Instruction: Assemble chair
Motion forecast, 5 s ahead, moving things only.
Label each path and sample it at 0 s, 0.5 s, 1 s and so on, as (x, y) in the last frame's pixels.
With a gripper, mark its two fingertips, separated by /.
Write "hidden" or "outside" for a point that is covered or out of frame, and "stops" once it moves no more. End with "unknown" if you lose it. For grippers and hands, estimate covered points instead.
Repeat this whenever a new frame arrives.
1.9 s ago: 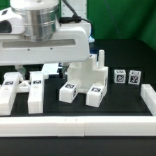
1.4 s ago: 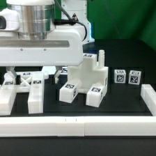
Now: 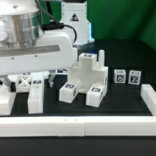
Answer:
white chair back: (22, 91) (22, 91) (22, 91) (22, 91) (22, 91) (22, 86) (22, 81) (24, 72) (26, 62) (28, 52) (34, 48)
gripper: (15, 91)/(45, 88) (17, 94)/(47, 91) (22, 101)/(50, 98) (22, 103)/(50, 100) (23, 102)/(47, 100) (30, 102)/(42, 101) (29, 92)/(41, 90) (28, 76)/(41, 74) (29, 76)/(42, 75) (34, 61)/(46, 61) (38, 55)/(50, 55)

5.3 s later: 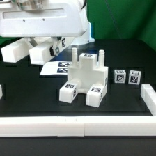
white chair back: (37, 46) (56, 39) (76, 36) (82, 37) (87, 38) (88, 39) (89, 40) (89, 41) (89, 41) (89, 42) (88, 42)
gripper: (40, 54)/(52, 55) (61, 40)/(73, 40) (78, 45)/(90, 45) (89, 46)/(101, 47) (92, 47)/(104, 48) (92, 49)/(105, 49) (94, 48)/(106, 49) (94, 50)/(106, 50) stops

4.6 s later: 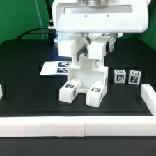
white chair back: (89, 42) (87, 42) (86, 42) (88, 42) (88, 42) (87, 43) (87, 47) (86, 54) (84, 60) (83, 62) (83, 62)
white chair seat with legs: (85, 79) (85, 79) (85, 79) (85, 79) (85, 79) (85, 79) (84, 79) (83, 79) (81, 80) (80, 81) (80, 81)
gripper: (94, 51)/(106, 51) (93, 50)/(105, 51) (90, 51)/(103, 51) (92, 51)/(104, 51) (92, 51)/(104, 51) (92, 52)/(104, 52) (92, 56)/(104, 56) (90, 62)/(102, 62) (88, 70)/(100, 71) (87, 71)/(100, 72) (81, 71)/(106, 73)

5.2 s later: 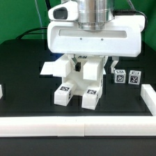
white chair back: (83, 62) (83, 62) (83, 62) (83, 62) (83, 62) (83, 62) (83, 62) (83, 62) (78, 66) (74, 69) (74, 69)
white chair seat with legs: (80, 81) (80, 81) (80, 81) (80, 81) (80, 81) (80, 81) (80, 81) (80, 82) (74, 87) (71, 91) (70, 91)
gripper: (80, 71)/(107, 73) (79, 69)/(107, 70) (85, 46)/(113, 47) (90, 43)/(118, 43) (102, 41)/(126, 42) (105, 42)/(128, 43) (107, 45)/(129, 46) (104, 52)/(126, 53) (97, 58)/(119, 60) (95, 60)/(118, 61) (101, 59)/(124, 61)

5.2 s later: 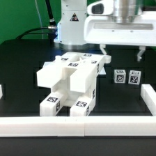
gripper: (108, 59)/(132, 61) (120, 62)/(145, 64) (125, 63)/(150, 65) (124, 67)/(148, 70) (126, 68)/(151, 71) (132, 69)/outside (134, 72)/outside (134, 69)/outside (130, 70)/(153, 73) (130, 71)/(153, 74) (131, 72)/(155, 74)

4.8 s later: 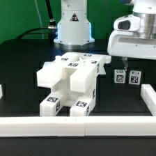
white cube nut: (135, 78) (136, 78) (136, 78) (137, 78) (136, 77) (131, 63) (129, 59) (114, 50) (103, 47) (93, 46) (92, 50)
gripper: (131, 71)/(154, 74) (131, 72)/(154, 75) (130, 75)/(153, 78) (132, 76)/(146, 78) (131, 75)/(141, 76) (125, 58)/(136, 58) (124, 58)/(135, 58) (101, 46)/(114, 46) (100, 47)/(113, 47) (85, 44)/(99, 43) (84, 47)/(97, 46)

